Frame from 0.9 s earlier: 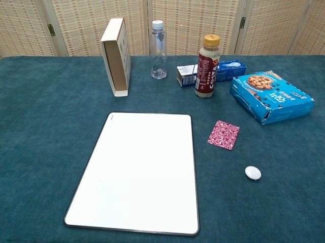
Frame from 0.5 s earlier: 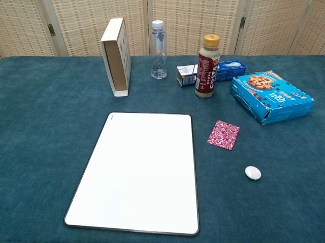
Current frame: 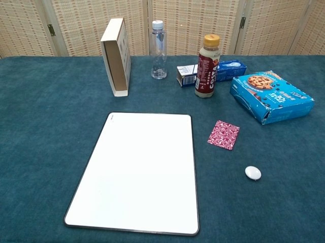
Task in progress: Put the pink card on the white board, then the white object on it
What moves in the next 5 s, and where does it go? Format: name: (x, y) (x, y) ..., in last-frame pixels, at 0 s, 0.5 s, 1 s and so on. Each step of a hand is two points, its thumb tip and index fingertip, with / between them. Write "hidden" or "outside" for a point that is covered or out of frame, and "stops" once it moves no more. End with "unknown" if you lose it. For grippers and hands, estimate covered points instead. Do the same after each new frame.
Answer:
pink patterned card: (223, 135) (223, 135) (223, 135) (223, 135) (223, 135) (223, 135) (223, 135) (223, 135) (224, 134) (195, 131) (157, 144)
robot hand: outside outside (250, 121)/(215, 98) (242, 138)/(209, 118) (237, 142)/(207, 125) (236, 143)/(209, 126) (236, 141)/(211, 126) (237, 141)/(213, 126) (238, 138)/(214, 124) (209, 133)/(182, 117) (173, 139)/(134, 109)

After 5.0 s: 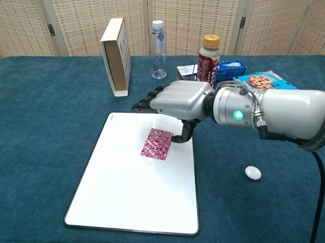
white round magnet: (253, 173) (253, 173) (253, 173) (253, 173) (253, 173) (253, 172) (237, 158) (182, 141) (158, 135) (157, 139) (157, 139)
robot hand: (173, 139)/(134, 109) (222, 139)/(189, 118) (272, 172)/(240, 153) (267, 180)/(239, 164) (259, 180)/(237, 167) (261, 178)/(244, 169) (244, 164)/(228, 154) (189, 147)/(174, 139) (165, 140)/(152, 133) (169, 136)/(133, 110) (265, 92)/(234, 53)

